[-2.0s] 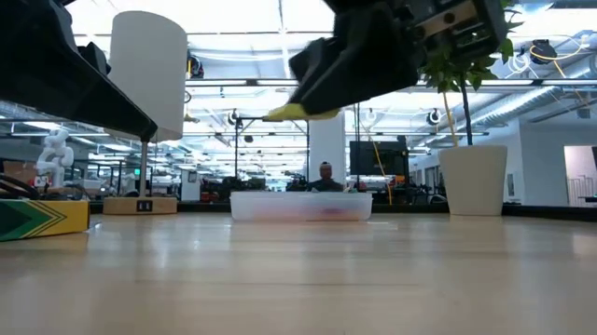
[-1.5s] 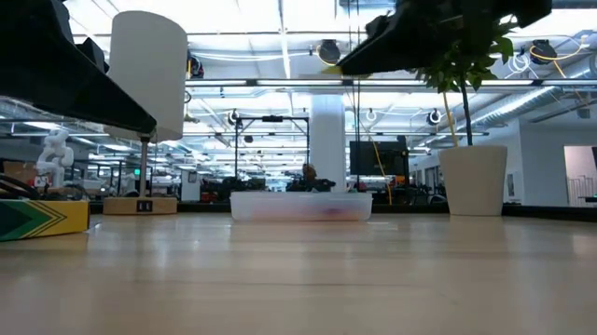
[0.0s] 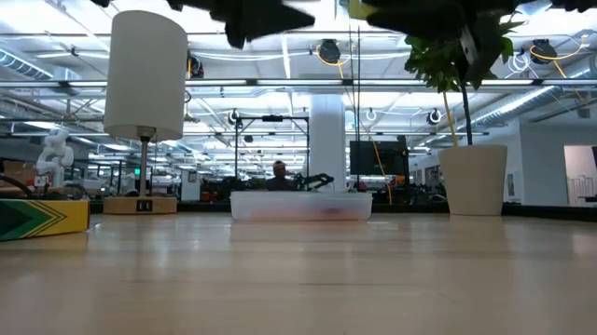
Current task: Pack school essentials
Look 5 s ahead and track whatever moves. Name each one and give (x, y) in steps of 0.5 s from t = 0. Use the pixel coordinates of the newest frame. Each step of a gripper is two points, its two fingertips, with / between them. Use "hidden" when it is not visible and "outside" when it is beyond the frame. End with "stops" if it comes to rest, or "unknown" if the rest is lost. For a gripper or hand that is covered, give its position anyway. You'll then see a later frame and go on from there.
yellow highlighter: (359, 6) hidden hidden (357, 0) (357, 0) hidden hidden hidden hidden hidden (288, 0)
robot's left gripper: (314, 20)/outside outside outside (354, 7)/outside (363, 9)/(369, 2) outside outside outside outside outside outside
robot's right gripper: (365, 28)/(362, 15) (370, 1)/outside (368, 10)/outside (368, 12)/outside (367, 13)/outside (368, 14)/outside outside/(363, 12) outside/(350, 29) outside/(333, 5) outside/(301, 45) outside/(286, 31)

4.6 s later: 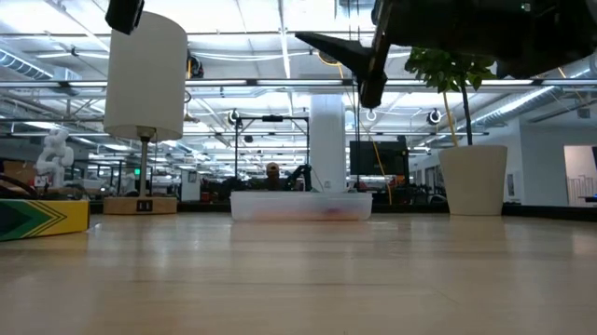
yellow highlighter: hidden (288, 0) (289, 1) (294, 0) (296, 0) (297, 0) (298, 0) hidden hidden (343, 56) (342, 103)
robot's left gripper: outside outside outside/(282, 2) outside/(285, 5) outside/(284, 3) outside outside outside/(269, 26) outside/(264, 24) (260, 31)/(276, 32) (266, 45)/(279, 22)
robot's right gripper: outside/(294, 43) outside/(286, 35) outside/(287, 26) outside/(289, 15) outside/(289, 10) outside/(289, 13) (290, 1)/(289, 6) outside/(289, 4) outside (341, 37)/(342, 40) (337, 115)/(338, 117)

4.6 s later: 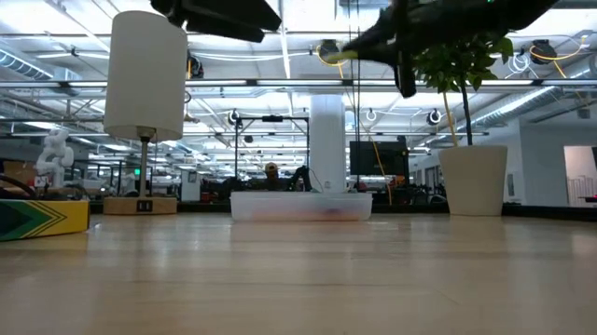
yellow highlighter: (343, 56) (341, 115) (340, 164) (342, 171) (348, 181) (352, 189) (354, 194) (356, 197) (358, 198) (352, 191) (341, 179)
robot's left gripper: (264, 37)/(279, 28) (265, 46)/(279, 24) (265, 48)/(278, 23) (267, 45)/(280, 19) (271, 37)/(286, 7) stops
robot's right gripper: (342, 55)/(343, 57) (335, 131)/(336, 133) (334, 164)/(336, 166) (338, 170)/(339, 172) (342, 178)/(343, 179) (350, 187)/(352, 190) (346, 184)/(355, 193) (337, 172)/(348, 185) (355, 192)/(362, 197) (356, 193)/(357, 194) (339, 172)/(339, 172)

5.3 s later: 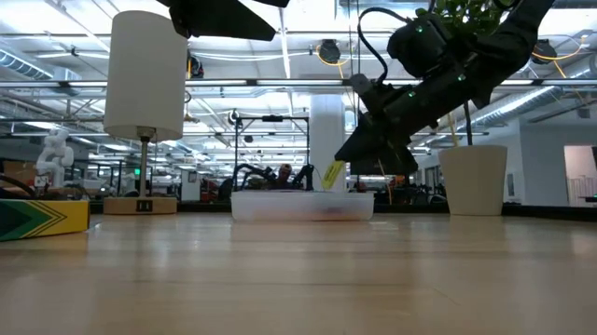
yellow highlighter: (334, 171) (333, 172) (329, 197) (328, 207) stops
robot's left gripper: (275, 35)/(289, 3) (275, 34)/(290, 2) (278, 30)/outside (268, 48)/(279, 23) (177, 135)/(194, 125) (89, 153)/(115, 145) (32, 153)/(63, 149) outside/(33, 205) outside/(33, 186) outside/(30, 196) outside/(35, 203)
robot's right gripper: (334, 164)/(334, 164) (334, 166)/(334, 166) (329, 184)/(334, 189) (330, 167)/(341, 178) (357, 113)/(364, 126) (366, 97)/(371, 111) (365, 95)/(370, 109) stops

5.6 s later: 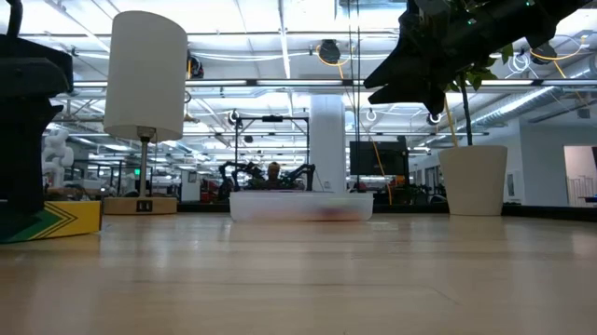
yellow and green crayon box: (43, 221) (43, 221) (44, 221) (45, 220) (47, 219) (49, 219) (81, 192) (114, 165) (193, 113) (255, 65) (274, 65)
robot's left gripper: outside/(33, 212) outside/(24, 258) outside/(28, 256) outside/(29, 256) outside/(26, 253) outside/(30, 253) (15, 221)/(50, 231) (101, 174)/(117, 182) (189, 128)/(196, 124) (251, 76)/(254, 66) (268, 81)/(270, 70)
robot's right gripper: (363, 92)/(368, 105) (363, 91)/(368, 105) (363, 91)/(368, 105) (363, 92)/(368, 105) (363, 92)/(368, 105) (363, 91)/(368, 105) (363, 91)/(368, 105) (363, 91)/(368, 105) (367, 86)/(370, 100) (372, 80)/(373, 95) (398, 50)/(397, 67)

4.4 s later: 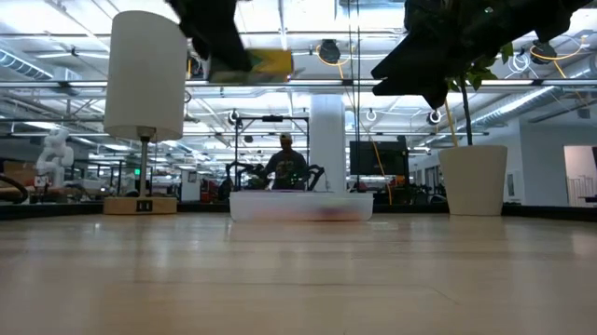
yellow and green crayon box: (251, 67) (272, 57) (280, 100) (287, 144) (280, 170) (272, 182) (273, 190) (274, 197) (274, 204) stops
robot's left gripper: (244, 85)/(247, 74) (267, 73)/(270, 61) (283, 107)/(280, 99) (284, 152)/(280, 151) (277, 178)/(274, 178) (272, 188)/(267, 191) (268, 192)/(264, 196) (268, 191)/(264, 196) (267, 190)/(265, 197) (268, 145)/(271, 143) (253, 66)/(255, 52)
robot's right gripper: (371, 82)/(372, 97) (393, 54)/(392, 71) (407, 40)/(404, 58) (413, 43)/(410, 62) (424, 32)/(418, 53) (423, 30)/(418, 52) (423, 30)/(418, 52) (423, 30)/(418, 52) (423, 30)/(417, 52) (421, 33)/(416, 53) (416, 30)/(411, 48)

